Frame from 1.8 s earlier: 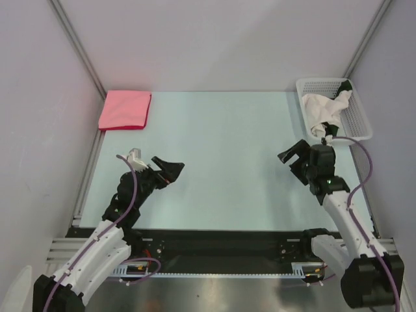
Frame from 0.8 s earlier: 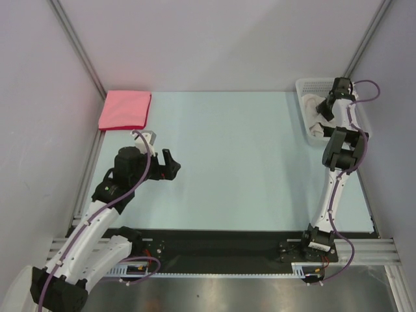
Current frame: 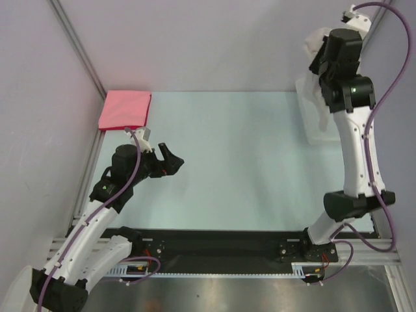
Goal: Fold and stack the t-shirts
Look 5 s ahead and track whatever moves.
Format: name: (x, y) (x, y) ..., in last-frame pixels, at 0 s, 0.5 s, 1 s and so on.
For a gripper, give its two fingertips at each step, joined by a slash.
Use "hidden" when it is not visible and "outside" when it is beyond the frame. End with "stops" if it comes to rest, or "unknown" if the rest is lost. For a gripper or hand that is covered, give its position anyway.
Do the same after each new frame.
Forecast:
cream t-shirt with dark green sleeves: (326, 79) (228, 168) (228, 180) (228, 183) (228, 183) (227, 147) (231, 146) (237, 166) stops
robot's left gripper: (164, 162)/(182, 160) (161, 156)/(176, 151) (179, 178)/(196, 176) (181, 192)/(194, 190) (188, 186)/(189, 186) (182, 117)/(182, 117) (142, 181)/(164, 174) (172, 172)/(187, 169) (182, 153)/(195, 152) (183, 153)/(192, 152) (187, 155)/(187, 155)
robot's right gripper: (323, 58)/(323, 58) (243, 137)/(259, 133) (257, 152)/(272, 156) (246, 151)/(255, 154) (247, 158)/(250, 159) (253, 104)/(253, 104) (266, 180)/(282, 186) (280, 164)/(293, 172) (267, 146)/(280, 151) (269, 139)/(282, 145) (270, 135)/(282, 141)

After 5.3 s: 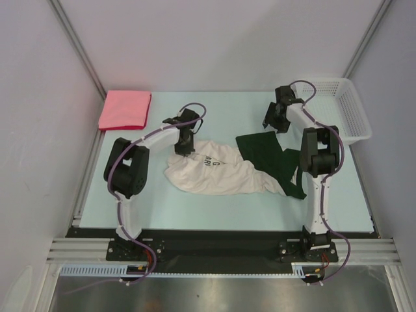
cream t-shirt with dark green sleeves: (237, 166) (237, 166) (237, 166) (245, 156) (242, 124) (225, 142) (236, 135) (249, 127) (233, 165) (225, 184) (228, 182)
robot's left gripper: (186, 155)/(186, 155) (181, 152)/(181, 152) (177, 152)/(177, 152) (165, 133)/(165, 133) (138, 97)/(138, 97) (55, 111)/(55, 111) (66, 89)/(66, 89) (97, 78)/(97, 78) (12, 109)/(12, 109) (87, 53)/(87, 53) (159, 104)/(159, 104)
robot's right gripper: (267, 128)/(278, 132) (272, 131)/(278, 132) (274, 132)/(274, 132) (281, 94)/(281, 94) (319, 56)/(319, 56) outside outside outside outside outside (299, 78)/(299, 78)

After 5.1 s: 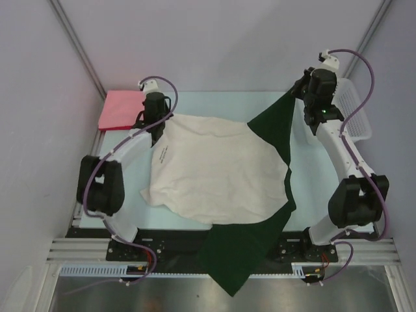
cream t-shirt with dark green sleeves: (228, 182) (228, 184) (229, 181) (235, 157) (248, 104) (220, 140) (213, 178) (219, 190) (220, 199) (219, 202) (216, 206)
robot's left gripper: (163, 108)/(163, 108) (177, 111)/(177, 111) (172, 107)/(172, 107) (157, 63)/(157, 63) (79, 1)/(79, 1) outside (79, 31)/(79, 31) (167, 113)/(167, 113) (179, 106)/(179, 106) (174, 115)/(174, 115) (167, 121)/(167, 121)
robot's right gripper: (298, 82)/(298, 82) (299, 93)/(299, 93) (303, 98)/(303, 98) (335, 56)/(335, 56) outside outside (407, 14)/(407, 14) (315, 99)/(315, 99) (310, 111)/(310, 111) (311, 121)/(311, 121) (289, 158)/(289, 158)

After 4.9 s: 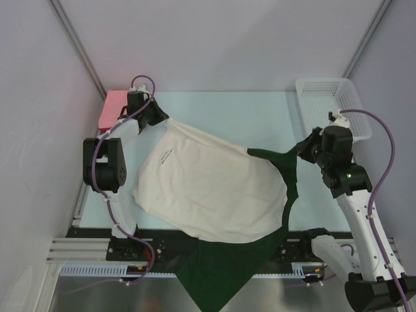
robot's left gripper: (168, 117)/(168, 117) (164, 127)/(164, 127) (161, 131)/(161, 131) (159, 136)/(159, 136) (158, 142)/(158, 142) (157, 143)/(158, 143) (144, 136)/(161, 131) (158, 137)/(173, 136) (163, 137)/(171, 136) (170, 136)/(170, 136) (169, 136)/(169, 136)
robot's right gripper: (298, 145)/(298, 145) (281, 178)/(281, 178) (282, 189)/(282, 189) (279, 197)/(279, 197) (280, 206)/(280, 206) (278, 219)/(278, 219) (272, 193)/(288, 202) (285, 172)/(296, 184) (291, 174)/(295, 179) (292, 177)/(296, 181) (300, 183)/(300, 183)

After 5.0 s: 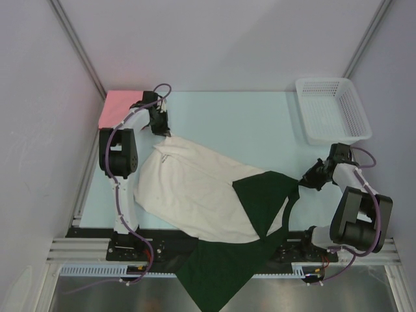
cream t-shirt with dark green sleeves: (216, 211) (218, 211) (218, 204) (219, 194) stops
robot's left gripper: (169, 136)/(169, 136) (168, 135)/(168, 135) (168, 129)/(168, 129) (150, 122)/(160, 119) (120, 161)/(130, 152) (129, 184)/(136, 168) (135, 183)/(137, 176) (119, 179)/(123, 172) (138, 147)/(149, 137) (150, 140)/(158, 131) (156, 143)/(162, 136)
robot's right gripper: (299, 183)/(299, 183) (302, 187)/(302, 187) (304, 173)/(304, 173) (304, 158)/(313, 166) (271, 160)/(284, 165) (250, 176)/(263, 178) (251, 175)/(263, 177) (250, 177)/(261, 180) (258, 175)/(269, 179) (255, 173)/(267, 178) (252, 167)/(263, 172)

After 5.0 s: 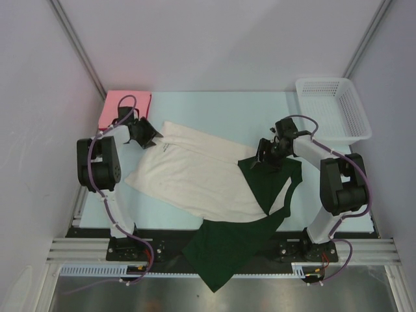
robot's left gripper: (156, 144)/(162, 136) (156, 141)/(161, 135) (158, 138)/(160, 136) (159, 135)/(159, 134) (159, 133)/(159, 132) (159, 134)/(159, 133) (156, 135)/(159, 132) (153, 140)/(159, 135) (157, 140)/(158, 139) (152, 139)/(157, 136) (168, 122)/(174, 119)
robot's right gripper: (252, 167)/(263, 172) (251, 167)/(260, 171) (252, 167)/(258, 170) (244, 159)/(252, 163) (236, 159)/(241, 161) (237, 162)/(237, 162) (239, 169)/(239, 169) (241, 162)/(246, 164) (252, 156)/(257, 159) (258, 160)/(263, 163) (272, 159)/(274, 160)

